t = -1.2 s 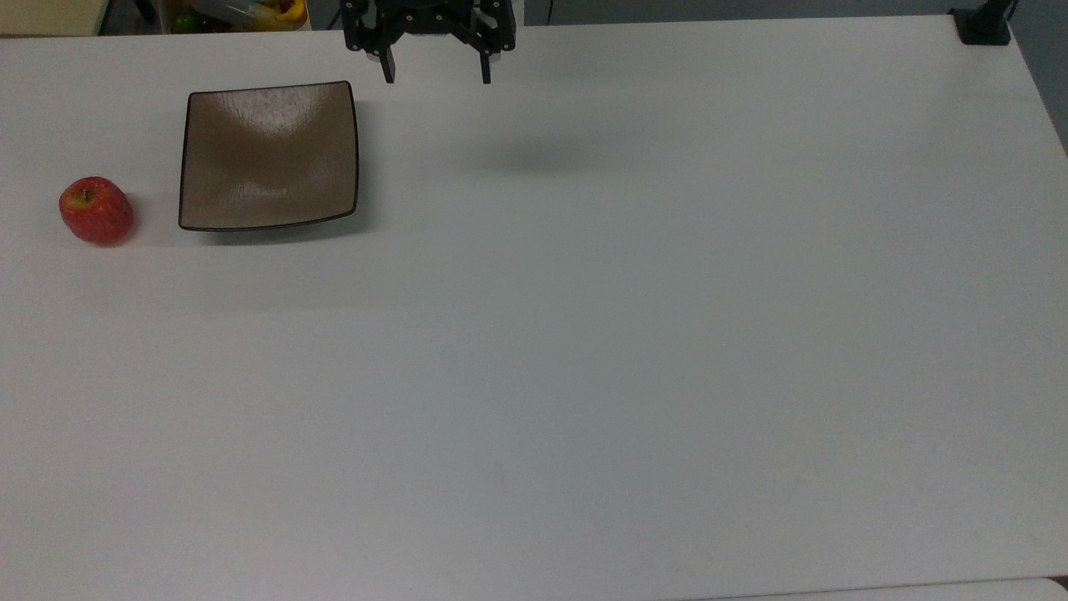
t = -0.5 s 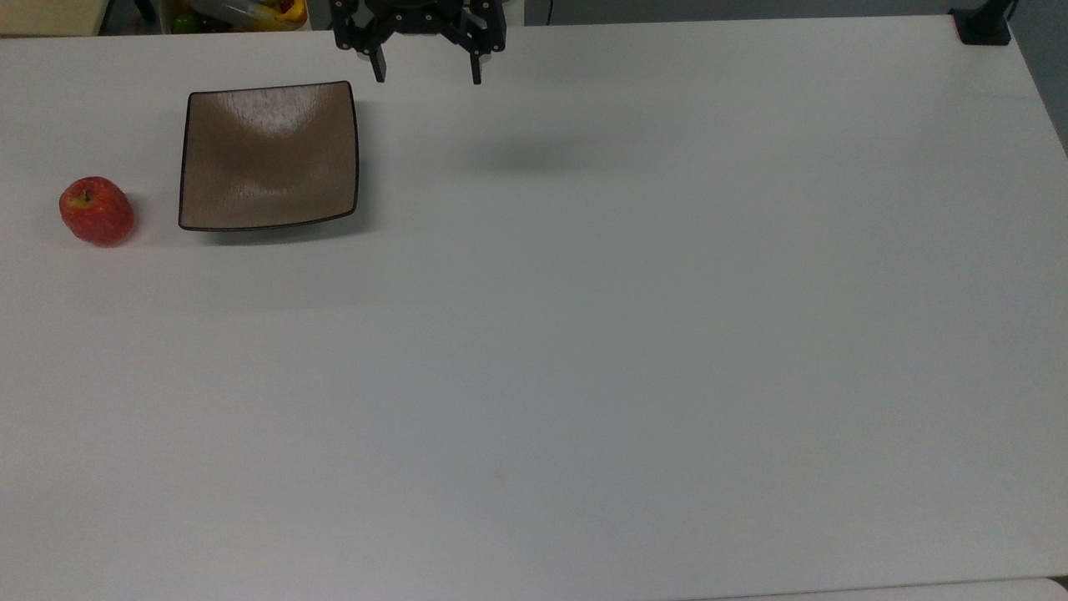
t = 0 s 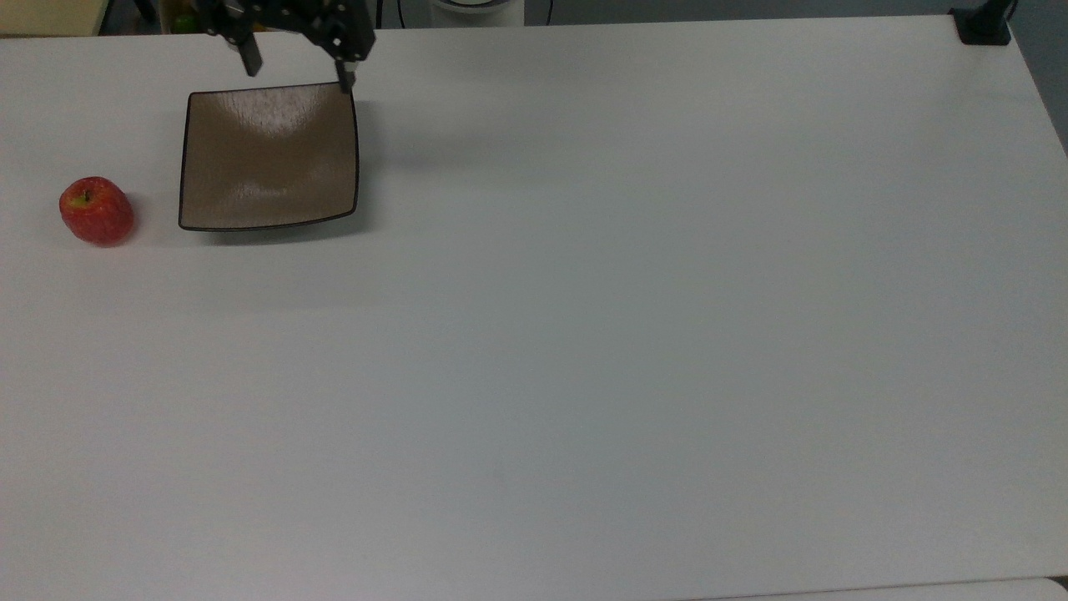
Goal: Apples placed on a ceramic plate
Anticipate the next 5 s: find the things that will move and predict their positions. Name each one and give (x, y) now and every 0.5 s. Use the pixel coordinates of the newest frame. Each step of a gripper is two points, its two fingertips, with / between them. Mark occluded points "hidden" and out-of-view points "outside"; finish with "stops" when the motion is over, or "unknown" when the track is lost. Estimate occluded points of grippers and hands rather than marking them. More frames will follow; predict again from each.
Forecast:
red apple: (97, 210) (97, 210) (97, 210) (97, 210) (97, 210) (97, 210) (95, 210) (86, 210) (68, 203) (132, 173) (254, 157)
gripper: (255, 71)/(341, 88) (118, 81)/(191, 114) (82, 114)/(146, 151) (82, 156)/(142, 193) (63, 161)/(120, 200) (55, 169)/(112, 208) (66, 179)/(121, 216) (73, 187)/(113, 214) (34, 182)/(75, 210) (112, 150)/(158, 173) (235, 138)/(282, 154)

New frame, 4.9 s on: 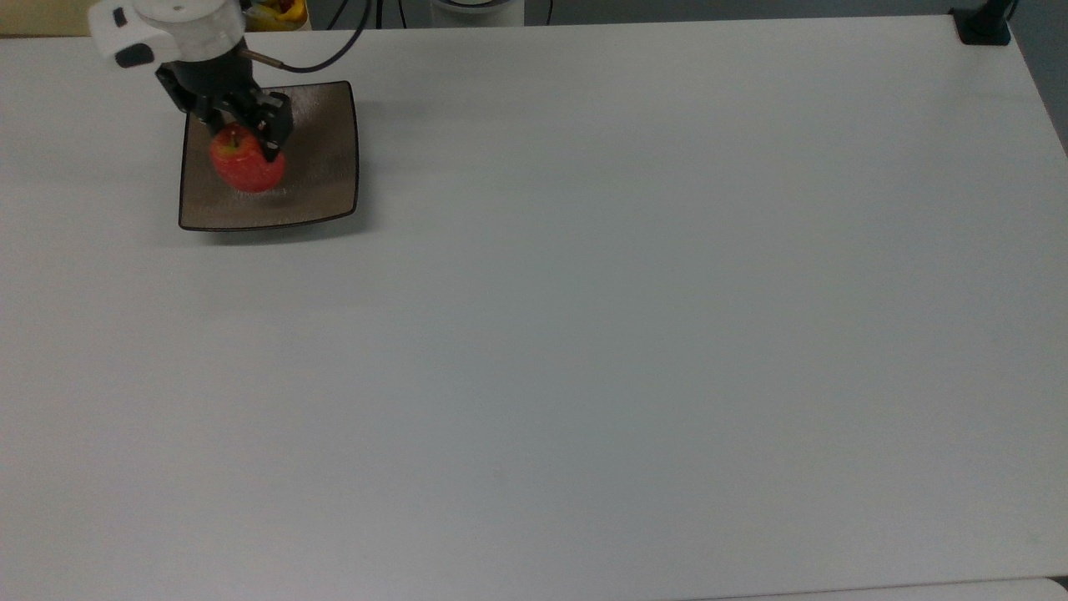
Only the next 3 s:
red apple: (249, 157) (284, 158) stops
gripper: (223, 138)/(269, 155) (259, 140)/(307, 155) (248, 134)/(315, 155) (221, 111)/(293, 138) (348, 86)/(432, 99) (389, 79)/(473, 73) (378, 77)/(462, 73)

